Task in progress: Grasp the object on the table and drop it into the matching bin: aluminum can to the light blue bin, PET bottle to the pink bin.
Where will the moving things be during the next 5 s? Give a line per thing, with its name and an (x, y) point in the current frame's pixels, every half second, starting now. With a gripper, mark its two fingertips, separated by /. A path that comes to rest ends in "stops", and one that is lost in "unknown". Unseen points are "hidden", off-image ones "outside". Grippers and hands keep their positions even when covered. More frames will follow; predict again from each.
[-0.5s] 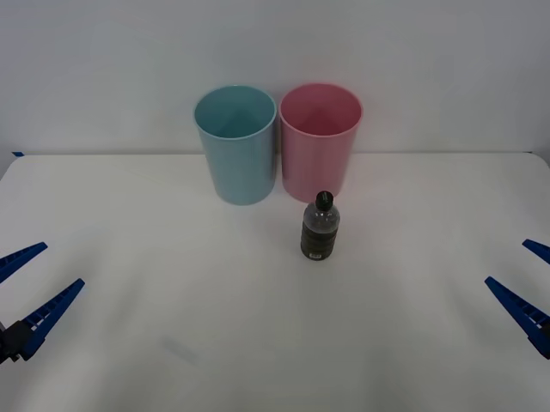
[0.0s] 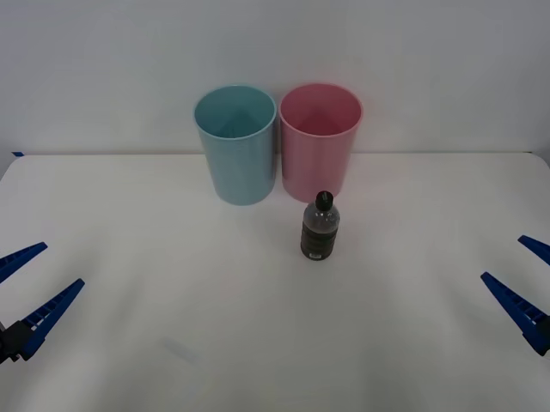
PET bottle with black cap: (321, 228) (321, 228) (321, 228) (321, 228) (321, 228) (321, 228) (321, 228) (321, 228) (321, 227) (323, 222) (347, 211)
robot's right gripper: (490, 276)/(523, 242) (461, 279)/(494, 245) (423, 278)/(457, 243) (382, 271)/(418, 240) (353, 264)/(390, 235) (329, 257)/(364, 228) (304, 245)/(339, 218) (297, 240)/(332, 214) (305, 232)/(321, 219) (309, 223)/(316, 217) (334, 212)/(341, 206)

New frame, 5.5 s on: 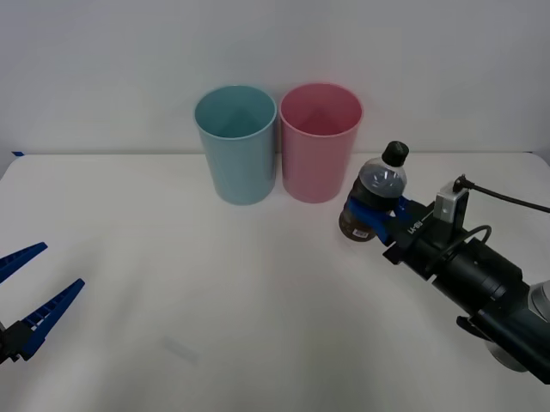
PET bottle with black cap: (373, 195) (386, 146) (372, 88) (350, 57) (340, 47) (333, 45) (323, 123) (320, 149) stops
robot's right gripper: (357, 194)/(364, 189) (366, 144)/(374, 140) (353, 88)/(361, 84) (330, 58)/(338, 55) (323, 50)/(332, 47) (315, 52)/(332, 46) (304, 62)/(344, 46) (325, 91)/(365, 71) (356, 135)/(395, 111) (386, 182)/(425, 152) (421, 226)/(460, 191)

